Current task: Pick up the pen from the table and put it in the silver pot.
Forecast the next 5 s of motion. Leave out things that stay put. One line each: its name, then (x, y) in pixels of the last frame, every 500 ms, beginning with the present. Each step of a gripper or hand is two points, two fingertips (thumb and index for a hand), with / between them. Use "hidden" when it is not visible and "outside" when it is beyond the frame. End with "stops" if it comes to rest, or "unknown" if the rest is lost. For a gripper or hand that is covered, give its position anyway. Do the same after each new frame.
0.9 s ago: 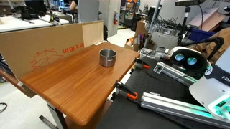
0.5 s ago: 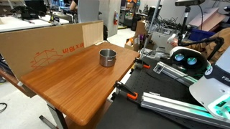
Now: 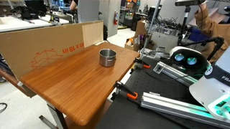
human hand: outside outside (182, 8)/(177, 13) (175, 15)/(169, 21) (168, 22)/(163, 27) (164, 26)/(159, 31) (162, 28)/(157, 33) (161, 29)/(156, 34) (161, 30)/(156, 35) (163, 26)/(159, 31) (169, 19)/(163, 25)
gripper: outside outside (147, 1)/outside (134, 22)/(122, 20) (127, 37)/(116, 37) (123, 42)/(112, 42) (119, 46)/(108, 47) (116, 50)/(105, 51) (113, 53)/(107, 54) (111, 53)/(108, 53) (110, 48)/(107, 49)

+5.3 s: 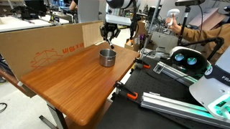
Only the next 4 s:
white pen with black cap: (110, 43) (108, 35) (106, 37) (108, 45) (108, 46) (108, 48) (107, 52) stops
human hand: (173, 14)/(167, 20) (177, 12)/(170, 17) (179, 12)/(171, 18) (181, 15)/(172, 21) (182, 17)/(173, 22) (181, 17)/(173, 22) (180, 17)/(172, 22) (183, 11)/(175, 15) (182, 20)/(176, 24)
gripper: (109, 42)/(106, 42) (107, 30)/(103, 30) (104, 34)/(101, 33) (106, 42)/(102, 42) (106, 42)/(103, 42) (104, 43)/(100, 43) (106, 46)/(99, 47) (110, 43)/(97, 44) (105, 32)/(90, 31)

